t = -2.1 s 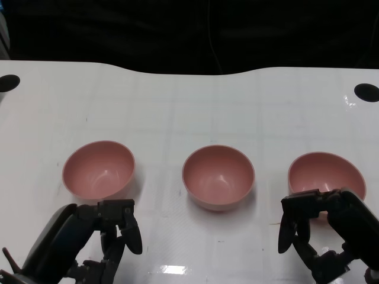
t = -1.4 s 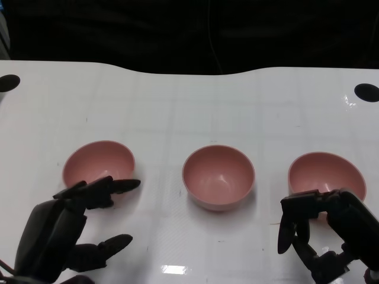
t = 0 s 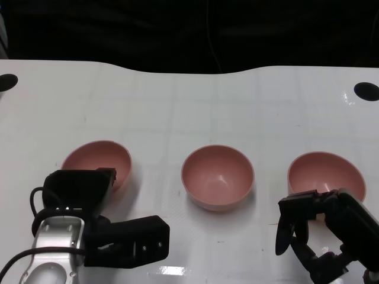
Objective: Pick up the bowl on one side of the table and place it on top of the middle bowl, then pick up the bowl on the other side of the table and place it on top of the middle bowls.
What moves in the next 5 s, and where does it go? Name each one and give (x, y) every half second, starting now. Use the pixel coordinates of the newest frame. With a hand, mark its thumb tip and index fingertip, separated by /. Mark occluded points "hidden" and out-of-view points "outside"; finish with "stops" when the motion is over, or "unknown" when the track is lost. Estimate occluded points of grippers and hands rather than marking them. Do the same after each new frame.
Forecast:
pink bowl: (97, 172) (98, 173) (127, 140) (174, 138) (210, 146) (216, 162) (218, 174) stops
left robot hand: (107, 217)/(110, 188) (114, 209)/(115, 186) (142, 179)/(138, 160) (177, 180)/(176, 160) (206, 189)/(209, 168) (210, 200)/(221, 171) (209, 209)/(237, 147) (201, 209)/(220, 143) (183, 209)/(194, 157) (151, 217)/(172, 208) (128, 223)/(155, 233)
right robot hand: (291, 238)/(278, 254) (291, 238)/(277, 255) (291, 238)/(277, 255) (290, 238)/(276, 255) (290, 238)/(276, 254) (290, 238)/(276, 254) (289, 238)/(275, 254) (288, 238)/(274, 254) (286, 238)/(272, 254) (287, 236)/(272, 251) (293, 227)/(275, 227)

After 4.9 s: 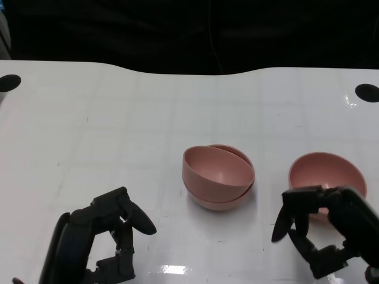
pink bowl: (327, 186) (327, 186) (326, 186) (326, 186) (337, 182) (334, 170) (305, 152) (265, 125) (221, 145) (216, 156) (224, 143)
left robot hand: (127, 223)/(155, 233) (131, 225)/(155, 237) (133, 224)/(155, 236) (134, 222)/(156, 233) (135, 221)/(157, 232) (134, 222)/(156, 233) (134, 222)/(156, 233) (134, 222)/(156, 233) (136, 223)/(158, 235) stops
right robot hand: (290, 230)/(273, 241) (305, 216)/(283, 167) (315, 217)/(289, 163) (323, 222)/(294, 175) (333, 218)/(309, 181) (321, 208)/(305, 178) (297, 193)/(284, 170) (268, 170)/(262, 153) (230, 187)/(222, 168) (226, 195)/(217, 173) (227, 184)/(221, 165)

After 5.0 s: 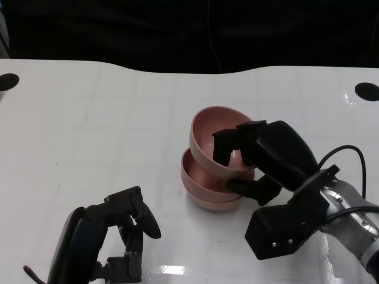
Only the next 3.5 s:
pink bowl: (224, 143) (223, 147) (219, 161) (220, 169) stops
left robot hand: (137, 225)/(159, 238) (137, 225)/(159, 238) (138, 226)/(160, 238) (138, 226)/(160, 238) (137, 226)/(158, 238) (135, 226)/(156, 238) (134, 227)/(154, 239) (133, 228)/(152, 241)
right robot hand: (227, 184)/(221, 165) (226, 188)/(219, 169) (226, 190)/(206, 162) (228, 188)/(204, 140) (246, 203)/(224, 149) (268, 222)/(249, 165) (284, 225)/(266, 201) (298, 225)/(282, 241)

